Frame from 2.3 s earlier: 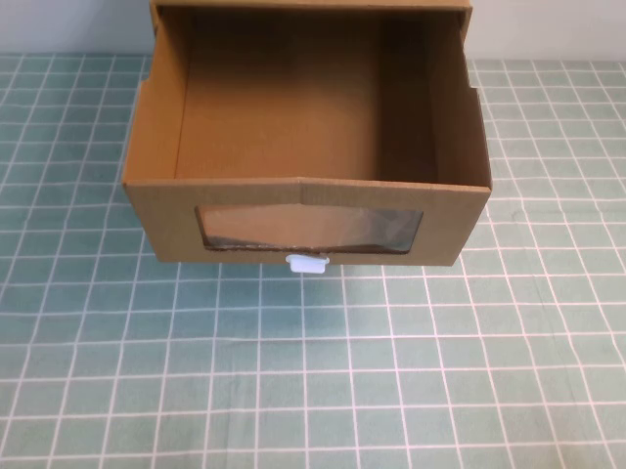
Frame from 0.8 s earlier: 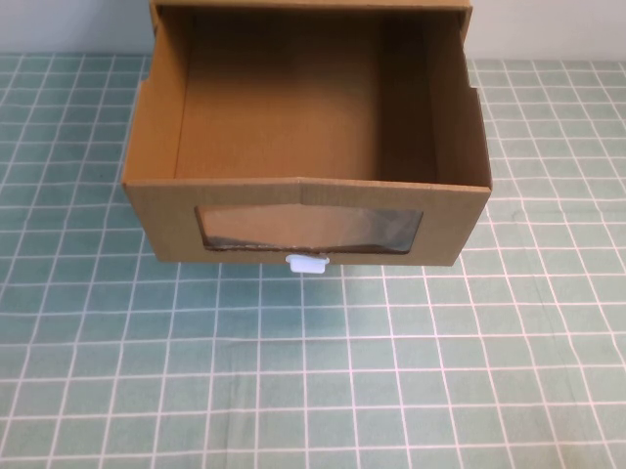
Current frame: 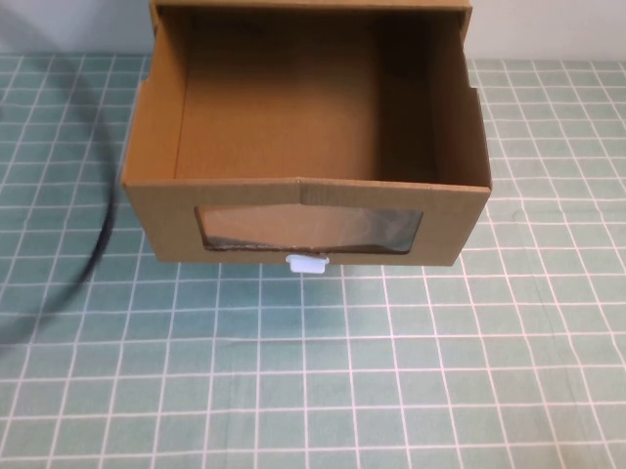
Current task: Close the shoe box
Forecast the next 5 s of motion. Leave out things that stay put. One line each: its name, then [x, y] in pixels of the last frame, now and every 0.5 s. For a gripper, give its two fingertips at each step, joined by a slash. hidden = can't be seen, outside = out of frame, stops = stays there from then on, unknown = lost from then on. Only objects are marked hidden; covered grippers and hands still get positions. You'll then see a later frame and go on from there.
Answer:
brown cardboard shoe box drawer: [307, 137] [307, 137] [307, 137] [307, 137] [307, 137] [307, 137] [308, 134] [310, 121] [311, 107] [310, 96] [309, 78]
right gripper: outside outside outside outside [618, 325]/[622, 303] [507, 297]/[506, 274] [351, 248]/[344, 224] [318, 186]/[313, 164] [300, 131]/[297, 110] [302, 88]/[300, 65] [291, 50]/[291, 26]

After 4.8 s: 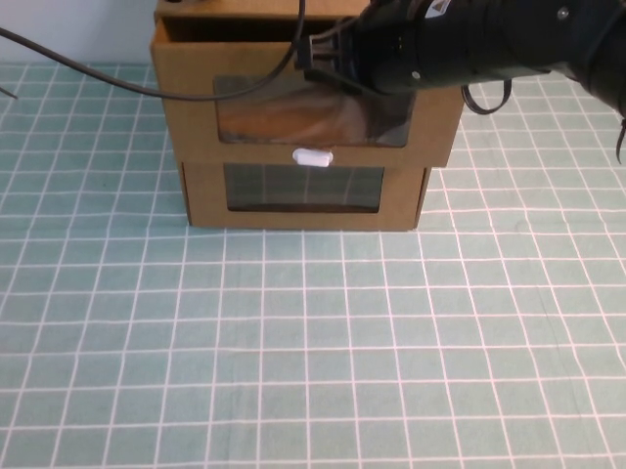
brown cardboard shoe box drawer: [310, 92] [311, 71] [312, 66] stops
left gripper: [196, 0]/[178, 2] outside outside [75, 4]/[73, 23] outside outside [19, 414]/[33, 422] [19, 414]/[33, 422] [19, 414]/[33, 422] [19, 414]/[33, 422] outside
right gripper: [298, 66]/[298, 42] [303, 49]/[303, 28] [407, 116]/[407, 95] [569, 229]/[569, 204] outside outside [598, 429]/[605, 412] outside outside outside outside

